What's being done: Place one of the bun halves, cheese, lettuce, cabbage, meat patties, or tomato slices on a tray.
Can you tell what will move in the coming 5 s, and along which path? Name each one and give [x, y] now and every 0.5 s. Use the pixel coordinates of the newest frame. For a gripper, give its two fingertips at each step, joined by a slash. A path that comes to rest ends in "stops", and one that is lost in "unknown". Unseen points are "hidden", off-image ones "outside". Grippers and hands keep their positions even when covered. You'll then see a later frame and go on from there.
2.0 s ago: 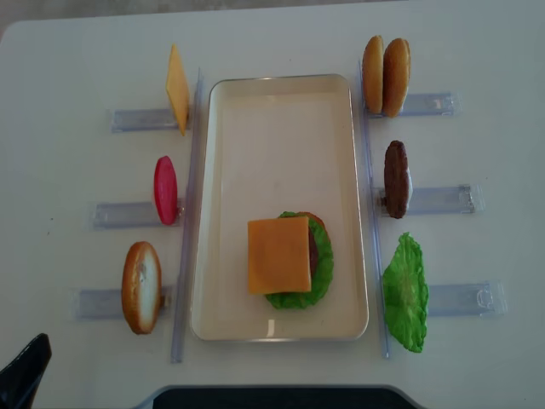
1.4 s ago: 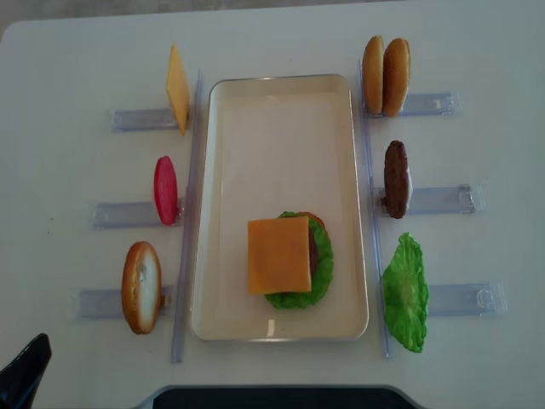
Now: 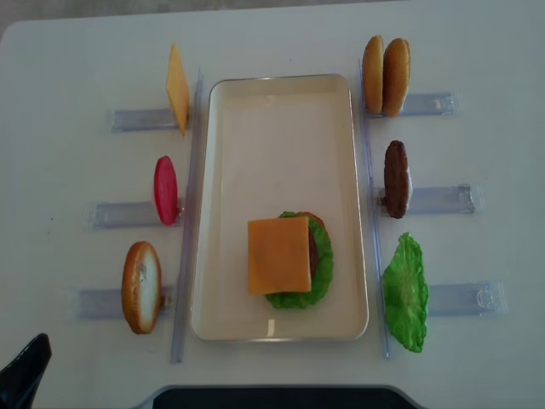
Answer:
sesame top bun half: [373, 74] [373, 74] [373, 74] [373, 74] [373, 74] [373, 74] [373, 74] [373, 74] [373, 74] [374, 73] [373, 47]
right gripper: outside outside [509, 33]/[543, 39] [470, 37]/[513, 42] [404, 43]/[461, 46] [348, 41]/[400, 41] [338, 47]/[388, 41] [353, 52]/[401, 48] [346, 62]/[391, 60] [368, 60]/[387, 59] outside

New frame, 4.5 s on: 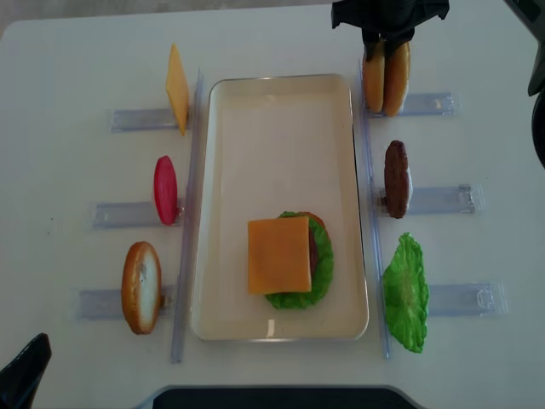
sesame top bun half: [374, 74] [373, 48] [372, 22] [392, 20] [437, 102] [458, 142] [471, 159] [448, 168] [412, 176] [378, 186] [345, 209]
right gripper: [368, 60]/[387, 59] outside outside outside [447, 109]/[467, 110] [457, 124]/[475, 124] [470, 144]/[486, 142] [451, 152]/[465, 153] [422, 155]/[433, 161] [393, 163]/[401, 172] [359, 188]/[368, 195]

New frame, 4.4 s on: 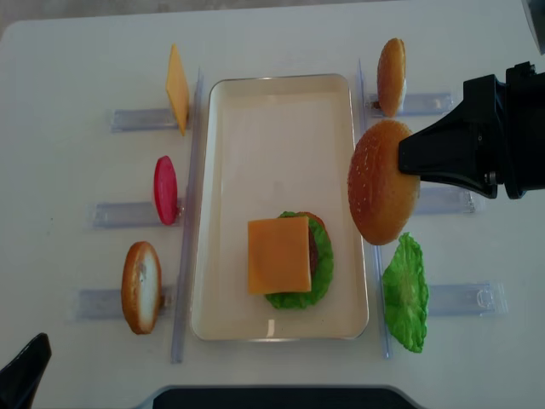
sesame top bun half: [384, 181] [352, 205] [320, 228] [287, 251] [263, 248] [257, 247] [260, 252] [268, 245] [274, 243] [279, 242] [279, 244]
right gripper: [399, 158]/[408, 167] [366, 183]/[375, 190] [332, 208]/[342, 214] [299, 232]/[309, 237] [273, 228]/[283, 233] [266, 228]/[277, 232] [269, 232]/[280, 237] [277, 225]/[288, 230] [282, 224]/[293, 229] [286, 224]/[297, 229] [287, 226]/[298, 230]

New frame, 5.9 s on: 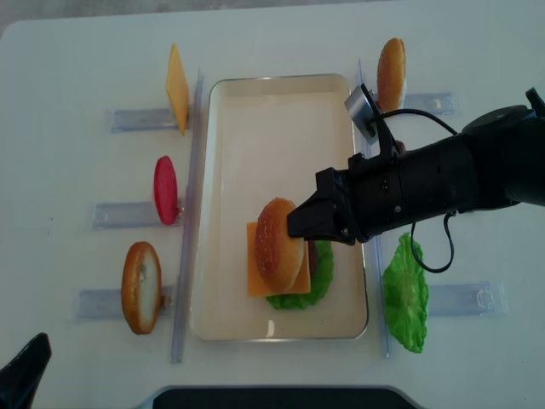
sesame top bun half: [279, 245] [289, 249] [296, 250] stops
right gripper: [288, 227]/[298, 231] [286, 230]/[310, 240] [289, 227]/[318, 243] [322, 215]/[350, 231] [397, 184]/[419, 191] [472, 152]/[489, 151] outside outside outside outside outside

